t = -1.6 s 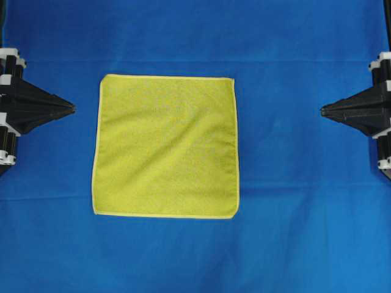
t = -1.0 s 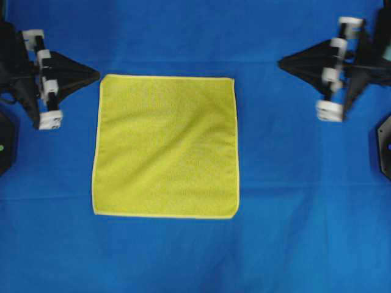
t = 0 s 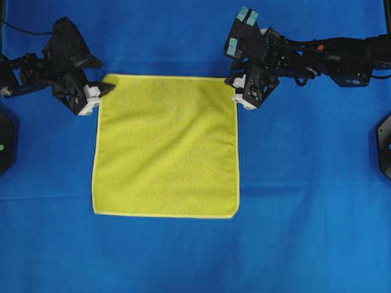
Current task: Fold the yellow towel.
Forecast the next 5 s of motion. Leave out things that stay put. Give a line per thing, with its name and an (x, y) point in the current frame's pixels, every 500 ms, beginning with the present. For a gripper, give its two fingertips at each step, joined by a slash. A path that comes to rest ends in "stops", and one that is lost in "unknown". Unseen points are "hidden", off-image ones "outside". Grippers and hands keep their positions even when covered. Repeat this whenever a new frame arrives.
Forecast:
yellow towel: (166, 147) (166, 147) (166, 147) (166, 145) (167, 155) (165, 172) (165, 178) stops
robot's left gripper: (103, 60)/(118, 87) (107, 75)/(110, 81) (109, 80)/(111, 85) (110, 73)/(112, 78) (110, 110)/(111, 117) (99, 173)/(98, 179) (99, 206)/(98, 212) (102, 199)/(97, 220) (112, 178)/(107, 207) (109, 131)/(109, 159) (102, 132)/(104, 158)
robot's right gripper: (223, 87)/(234, 60) (226, 89)/(235, 68) (227, 86)/(231, 76) (225, 76)/(229, 65) (224, 103)/(227, 92) (228, 172)/(230, 160) (231, 202)/(232, 190) (227, 205)/(228, 191) (222, 200)/(226, 167) (221, 149)/(229, 118) (226, 154)/(234, 124)

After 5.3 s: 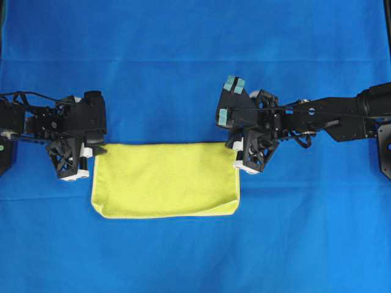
yellow towel: (166, 180) (166, 179) (167, 165) (166, 145) (180, 132) (199, 120) (217, 109) (268, 112) (264, 118) (237, 117) (228, 119)
robot's left gripper: (104, 141)/(104, 151) (102, 146)/(103, 152) (105, 137)/(105, 143) (95, 128)/(95, 135) (126, 160)/(125, 167) (198, 180)/(196, 187) (221, 184)/(219, 191) (277, 189)/(275, 197) (276, 189)/(274, 195) (215, 183)/(214, 190) (212, 187)/(211, 193)
robot's right gripper: (226, 150)/(233, 127) (228, 147)/(231, 137) (231, 135)/(234, 124) (237, 127)/(240, 115) (240, 71)/(245, 60) (223, 29)/(229, 18) (216, 24)/(222, 13) (268, 26)/(275, 16) (258, 36)/(264, 25) (210, 36)/(215, 26) (210, 43)/(215, 33)

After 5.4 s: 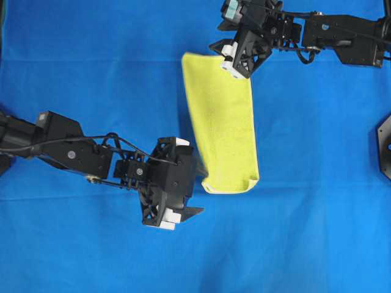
yellow towel: (224, 121) (222, 122) (220, 124) (218, 125) (218, 125) (218, 125) (218, 124) (218, 123) (218, 122) (216, 122) (213, 121)
robot's left gripper: (211, 173)/(204, 214) (173, 157)/(166, 196) (130, 106)/(128, 146) (119, 92)/(119, 131) (146, 59)/(154, 95) (177, 48)/(189, 77) (183, 42)/(196, 68) (189, 56)/(190, 61) (188, 49)/(190, 53) (190, 37)/(192, 41) (183, 68)/(184, 73)
robot's right gripper: (206, 51)/(221, 21) (222, 48)/(238, 16) (271, 84)/(282, 49) (277, 91)/(288, 57) (253, 62)/(270, 32) (236, 68)/(253, 42) (238, 69)/(255, 45) (242, 63)/(247, 54) (239, 60)/(245, 51) (240, 51)/(246, 42) (246, 73)/(252, 63)

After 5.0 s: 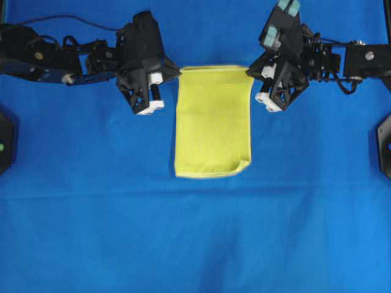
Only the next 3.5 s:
yellow towel: (213, 121) (213, 140) (212, 143) stops
robot's left gripper: (183, 70)/(184, 75) (175, 141)/(175, 147) (174, 168)/(173, 173) (177, 169)/(176, 174) (180, 157)/(176, 184) (150, 143)/(144, 173) (88, 117)/(83, 148) (62, 117)/(57, 148)
robot's right gripper: (246, 76)/(251, 65) (246, 133)/(250, 122) (245, 157)/(249, 146) (242, 160)/(246, 149) (241, 175)/(250, 144) (260, 155)/(267, 118) (310, 137)/(315, 98) (333, 139)/(334, 103)

